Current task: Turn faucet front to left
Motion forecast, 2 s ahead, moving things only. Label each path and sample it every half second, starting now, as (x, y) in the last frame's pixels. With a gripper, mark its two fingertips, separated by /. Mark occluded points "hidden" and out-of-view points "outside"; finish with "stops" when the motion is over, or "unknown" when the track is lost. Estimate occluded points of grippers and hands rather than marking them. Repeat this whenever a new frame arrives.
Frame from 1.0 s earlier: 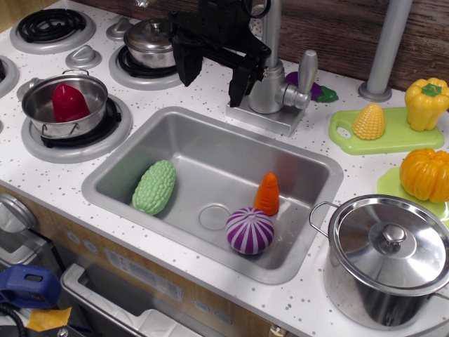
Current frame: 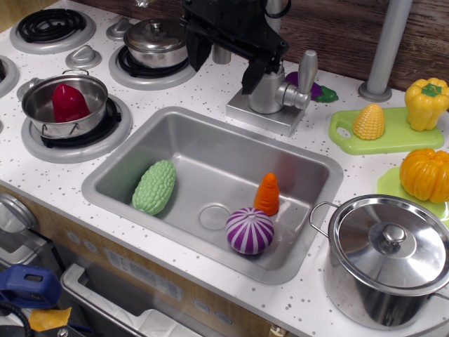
gray curved faucet spout: (249, 25) (248, 24) (247, 23) (245, 18) (242, 13)
black robot gripper: (196, 71)/(246, 95) (194, 48)/(239, 67) (199, 41)/(232, 55) (195, 26)/(222, 37) (192, 10)/(212, 20)

